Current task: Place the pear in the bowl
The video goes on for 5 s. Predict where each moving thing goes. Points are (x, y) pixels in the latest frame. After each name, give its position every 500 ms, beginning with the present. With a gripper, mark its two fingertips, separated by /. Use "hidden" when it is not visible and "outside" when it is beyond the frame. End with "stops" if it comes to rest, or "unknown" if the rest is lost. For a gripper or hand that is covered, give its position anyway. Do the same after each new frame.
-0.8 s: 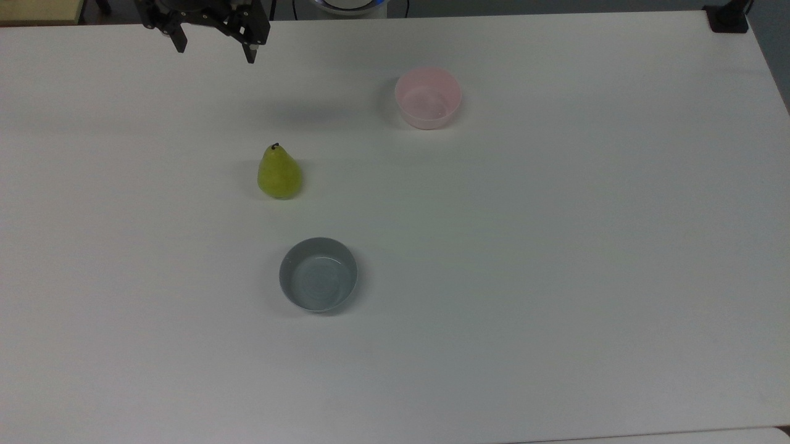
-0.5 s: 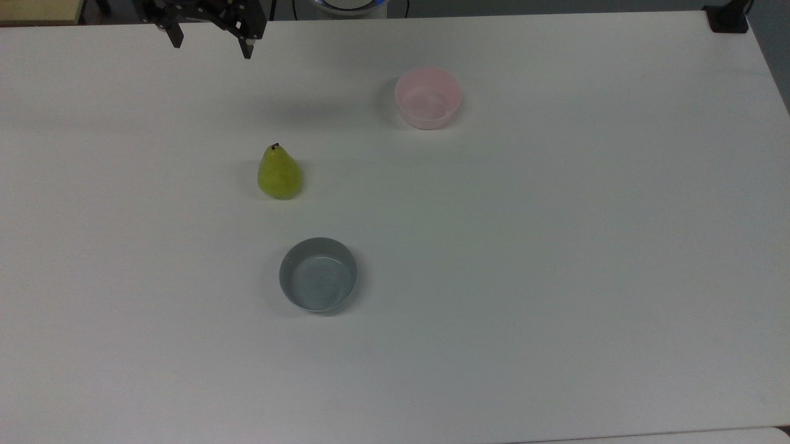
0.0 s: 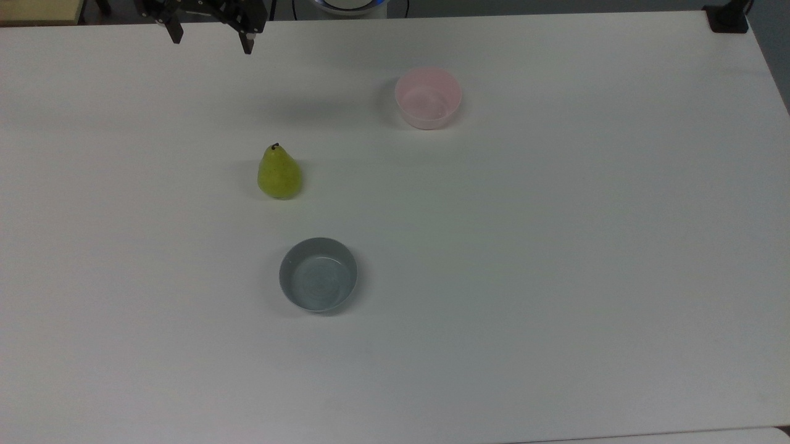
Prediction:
green pear: (280, 173) (280, 173) (280, 173) (280, 173) (280, 173) (280, 173) (273, 158) (256, 111) (328, 77) (410, 54) (438, 43)
gripper: (183, 40)/(247, 49) (208, 95)/(269, 103) (242, 146)/(299, 152) (253, 155)/(308, 158) (251, 159)/(305, 161) (255, 177)/(305, 179) (255, 176)/(296, 178) (233, 110)/(280, 113) (280, 100)/(327, 99) (391, 63)/(435, 53) (418, 59)/(454, 48)

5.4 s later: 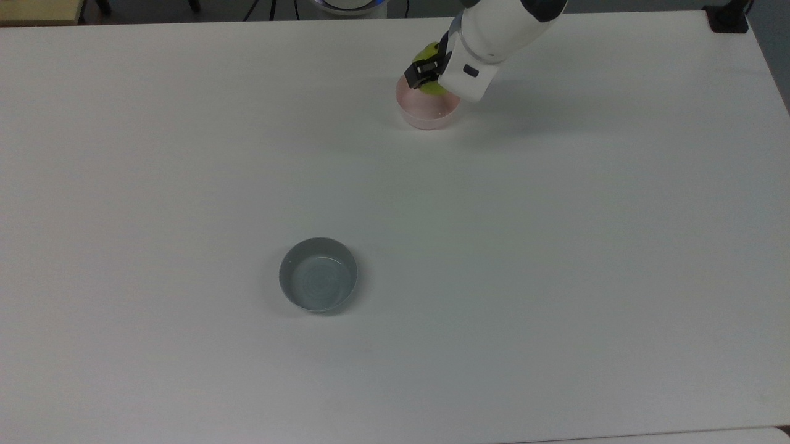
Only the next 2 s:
green pear: (433, 69) (429, 81) (422, 83) (421, 91) (421, 91)
gripper: (417, 83)/(451, 72) (416, 96)/(449, 85) (411, 100)/(452, 85) (411, 92)/(455, 78) (367, 54)/(423, 47)

